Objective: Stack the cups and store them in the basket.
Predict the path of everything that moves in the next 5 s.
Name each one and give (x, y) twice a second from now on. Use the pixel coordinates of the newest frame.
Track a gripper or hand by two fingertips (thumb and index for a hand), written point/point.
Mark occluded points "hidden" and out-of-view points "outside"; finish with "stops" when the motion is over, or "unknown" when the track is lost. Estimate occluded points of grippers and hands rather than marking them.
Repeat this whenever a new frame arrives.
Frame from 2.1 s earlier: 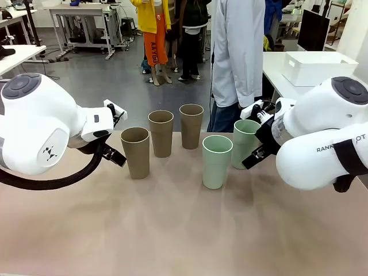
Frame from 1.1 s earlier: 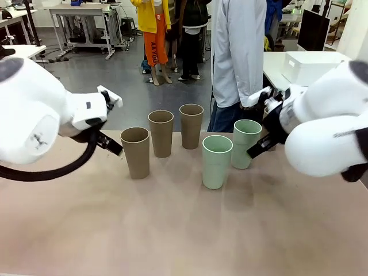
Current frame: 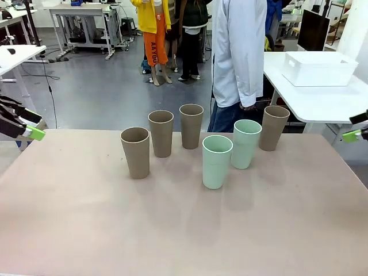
hand on the left: outside outside outside outside outside outside (175, 126)/(171, 131) (156, 133)/(153, 137) (150, 134)/(146, 139) outside (151, 132)/(147, 136)
hand on the right: (255, 106)/(250, 110) (254, 106)/(249, 109) (254, 106)/(249, 109) (252, 105)/(248, 109) (237, 103)/(233, 107) (231, 105)/(228, 109) (234, 109)/(232, 113) (228, 118)/(228, 121) (225, 121)/(226, 125) (224, 122)/(225, 126) (221, 128)/(224, 132)
robot's left gripper: (43, 137)/(41, 120) (24, 136)/(26, 120) (15, 130)/(18, 114) (14, 134)/(18, 118) stops
robot's right gripper: (351, 122)/(343, 138) outside outside outside stops

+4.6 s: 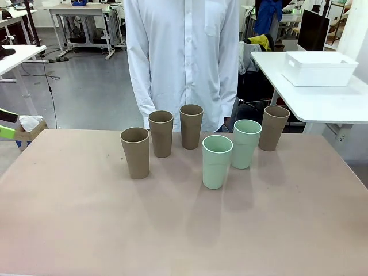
hand on the right: (224, 122)/(225, 126) (220, 130)/(224, 133) stops
robot's left gripper: (13, 134)/(17, 118) (13, 134)/(17, 118) (39, 133)/(42, 121) (60, 138)/(66, 125) (63, 143)/(71, 129) (74, 149)/(82, 135) (90, 157)/(98, 141) (100, 164)/(108, 147) (102, 164)/(110, 147) (113, 166)/(120, 150) (119, 164)/(124, 148)
robot's right gripper: outside outside (343, 110)/(340, 119) (317, 106)/(318, 115) (314, 112)/(317, 121) (307, 112)/(311, 121) (288, 120)/(294, 129) (281, 122)/(286, 131) (280, 122)/(284, 131) (278, 125)/(283, 134) (274, 125)/(279, 134)

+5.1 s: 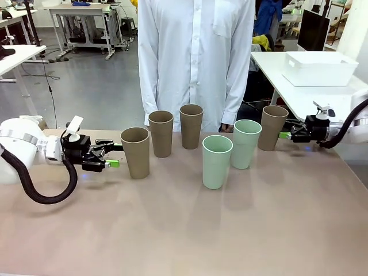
brown cup: (136, 153) (136, 153) (136, 153) (137, 153) (137, 153) (138, 153) (138, 152) (138, 152) (138, 151) (132, 145) (115, 129)
brown cup: (271, 128) (271, 128) (271, 128) (271, 128) (270, 128) (270, 129) (270, 129) (269, 129) (269, 129) (275, 123) (292, 109)
robot's left gripper: (119, 164)/(125, 148) (125, 164)/(131, 148) (128, 162)/(133, 147) (133, 165)/(139, 149) (139, 164)/(144, 149) (143, 165)/(149, 150) (144, 164)/(149, 150) (148, 159)/(151, 151) (146, 162)/(150, 149) (144, 160)/(148, 147) (125, 139)/(131, 126)
robot's right gripper: (274, 125)/(279, 134) (274, 126)/(279, 135) (271, 128)/(277, 137) (266, 128)/(273, 137) (262, 129)/(269, 137) (260, 129)/(267, 137) (260, 129)/(266, 136) (258, 130)/(261, 134) (259, 129)/(265, 135) (260, 127)/(266, 134) (279, 107)/(285, 114)

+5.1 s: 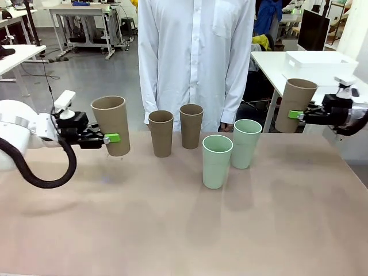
brown cup: (112, 126) (93, 130) (85, 141) (84, 148) stops
brown cup: (162, 133) (162, 133) (162, 133) (162, 133) (162, 133) (162, 133) (162, 133) (143, 100) (95, 65) (78, 109) (79, 130)
brown cup: (191, 126) (191, 126) (191, 126) (191, 126) (191, 126) (191, 126) (191, 126) (221, 94) (286, 62) (301, 107) (298, 127)
brown cup: (295, 106) (297, 124) (293, 140) (292, 146) stops
hand on the left: (158, 132)/(154, 136) (158, 132)/(154, 136) (158, 132)/(154, 136) (158, 132)/(154, 136) (158, 132)/(154, 136) (161, 113)/(154, 115) (166, 105)/(160, 110) (154, 83)/(143, 81) (114, 49)/(89, 21) (99, 93)/(66, 80) (133, 88)/(104, 65)
hand on the right: (221, 129)/(225, 132) (221, 129)/(225, 132) (221, 129)/(225, 132) (221, 129)/(225, 132) (221, 129)/(225, 132) (199, 109)/(206, 113) (185, 98)/(190, 107) (223, 63)/(226, 75) (280, 34)/(306, 27) (282, 91)/(321, 85) (250, 82)/(274, 85)
robot's left gripper: (121, 138)/(127, 124) (99, 141)/(109, 126) (92, 156)/(103, 139) (91, 163)/(103, 145) stops
robot's right gripper: (283, 106)/(288, 114) (283, 124)/(290, 135) (275, 141)/(283, 156) (275, 144)/(283, 159) stops

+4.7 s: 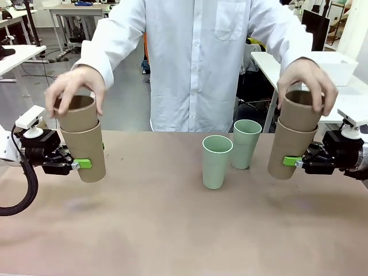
mint green cup: (216, 162) (216, 162) (192, 115) (169, 69) (140, 63) (107, 84) (74, 105) (74, 112) stops
mint green cup: (245, 144) (245, 144) (265, 92) (284, 40) (295, 40) (299, 74) (304, 108) (305, 111) stops
hand on the left: (101, 114)/(61, 114) (154, 71)/(133, 32) (150, 57)/(136, 26) (145, 43)/(139, 21) (133, 49)/(118, 34) (114, 69)/(81, 59) (96, 88)/(44, 85) (122, 56)/(101, 56) (145, 102)/(135, 103) (157, 127)/(153, 130) (153, 125)/(149, 128)
hand on the right: (279, 108)/(317, 111) (231, 66)/(246, 68) outside outside outside outside (285, 87)/(331, 90) (274, 62)/(284, 64) (243, 104)/(248, 107) (224, 128)/(226, 131) (222, 125)/(226, 129)

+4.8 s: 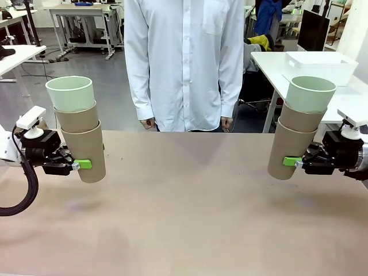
white plastic basket: (319, 68) (319, 68) (319, 68) (319, 68) (319, 68) (319, 68) (319, 68) (319, 68) (319, 68) (319, 67) (313, 58)
hand on the left: (154, 125)/(149, 128) (153, 125)/(149, 128) (160, 126)/(156, 129) (172, 128)/(168, 131) (183, 130)/(180, 133) outside outside outside outside (291, 51)/(289, 59) (290, 49)/(287, 57)
hand on the right: (223, 125)/(226, 129) (222, 125)/(226, 129) (224, 121)/(226, 125) (227, 114)/(228, 118) (229, 107)/(229, 111) (224, 115)/(221, 118) (241, 108)/(236, 112) (285, 87)/(288, 93) (316, 72)/(321, 79) (342, 59)/(346, 67) (346, 46)/(348, 55)

